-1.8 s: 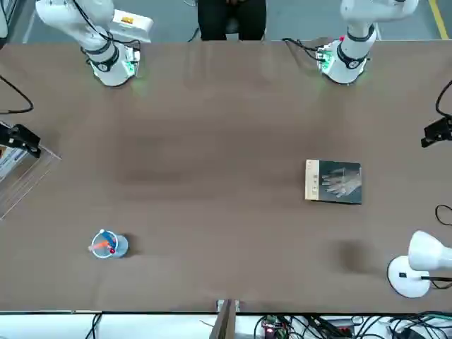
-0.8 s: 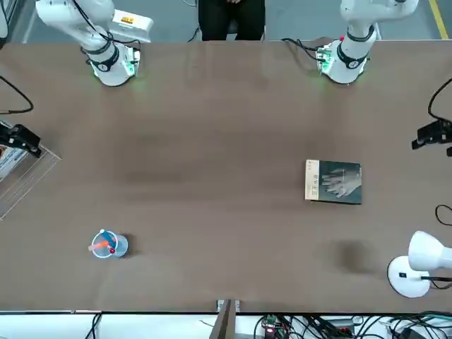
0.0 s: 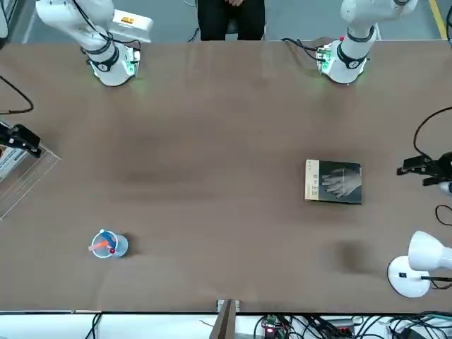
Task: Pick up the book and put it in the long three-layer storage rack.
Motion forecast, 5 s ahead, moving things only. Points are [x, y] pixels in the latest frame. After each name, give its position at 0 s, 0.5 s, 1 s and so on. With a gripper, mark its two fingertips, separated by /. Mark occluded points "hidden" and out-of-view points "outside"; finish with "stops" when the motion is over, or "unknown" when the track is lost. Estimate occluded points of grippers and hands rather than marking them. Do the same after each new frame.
right gripper: [398, 173]/[424, 184] [384, 170]/[407, 179] [374, 169]/[394, 176] [373, 170]/[390, 179] [372, 171]/[386, 181] [373, 174]/[383, 185] [373, 179]/[382, 191] [372, 182]/[378, 194] [368, 183]/[373, 195] [366, 184]/[371, 196] [363, 185]/[369, 196]

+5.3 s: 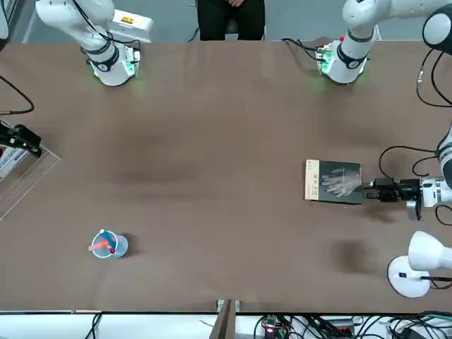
right gripper: [362, 186]/[367, 196] [359, 186]/[363, 196] [357, 187]/[362, 196] [356, 187]/[360, 196] [355, 188]/[360, 196] stops

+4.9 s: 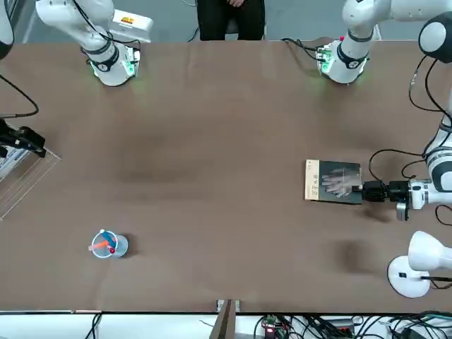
dark green book with hands on cover: [333, 182] [333, 182] [333, 182] [332, 181] [331, 180] [331, 180] [331, 180] [332, 178] [327, 175] [313, 172] [294, 169]
right gripper: [352, 189]/[357, 196] [352, 189]/[357, 196] [352, 189]/[357, 195] [351, 190]/[355, 194] [351, 190]/[353, 193] [350, 190]/[352, 192] [351, 189]/[353, 191] [352, 188]/[353, 190] [348, 187]/[349, 189] [335, 186]/[337, 188] [317, 185]/[318, 187]

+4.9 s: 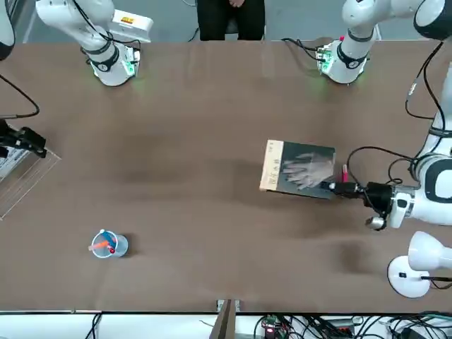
dark green book with hands on cover: [298, 169] [278, 170] [251, 169] [223, 168] [194, 162] [179, 158] [175, 163] [175, 174] [172, 178] [164, 174] [163, 175]
left gripper: [45, 157]/[7, 157] [55, 167]/[19, 168] [71, 177]/[40, 177] [87, 176]/[61, 177] [98, 172]/[81, 174] [107, 168]/[95, 170] [111, 162]/[102, 163] [114, 162]/[101, 160] [117, 160]/[101, 159] [122, 157]/[113, 155] [127, 156]/[120, 156]
right gripper: [321, 185]/[322, 187] [301, 186]/[303, 188] [276, 184]/[277, 186] [248, 182]/[250, 184] [219, 175]/[220, 177] [204, 171]/[205, 174] [201, 175]/[203, 178] [203, 184]/[205, 186] [199, 188]/[201, 189] [190, 183]/[191, 185] [188, 183]/[189, 184]

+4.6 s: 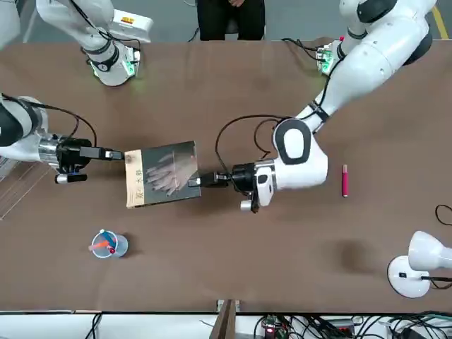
dark green book with hands on cover: [162, 174] [163, 175] [163, 176] [164, 177] [162, 175] [159, 173] [159, 174] [153, 177] [127, 182] [102, 181] [83, 175]
left gripper: [124, 156]/[116, 155] [128, 156]/[121, 156] [132, 156]/[127, 158] [136, 156]/[132, 159] [146, 158]/[142, 160] [147, 160]/[144, 161] [146, 161]/[144, 162] [138, 164]/[136, 165] [112, 168]/[110, 169] [88, 167]/[86, 167] [68, 160]/[66, 161]
right gripper: [188, 182]/[189, 184] [188, 183]/[190, 185] [188, 184]/[190, 186] [188, 185]/[189, 186] [187, 183]/[188, 184] [184, 181]/[186, 182] [184, 181]/[187, 182] [182, 180]/[189, 182] [182, 181]/[192, 182] [185, 182]/[195, 185] [193, 183]/[204, 187]

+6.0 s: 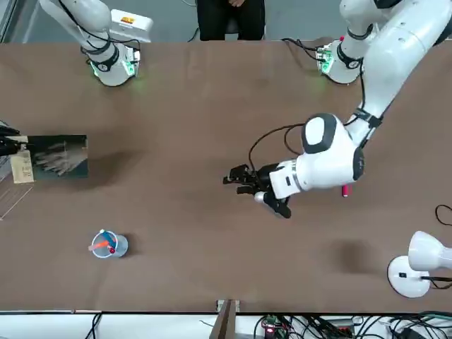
dark green book with hands on cover: [48, 158] [36, 157] [23, 155] [14, 155] [8, 155] [2, 155] [0, 156] stops
right gripper: [223, 181]/[237, 191] [233, 175]/[243, 184] [243, 169]/[249, 178] [257, 164]/[262, 172] [279, 167]/[287, 175] [309, 176]/[314, 185] [336, 177]/[346, 185] [357, 171]/[381, 177] [372, 166]/[405, 170] [378, 162]/[412, 166] [384, 158]/[418, 162]

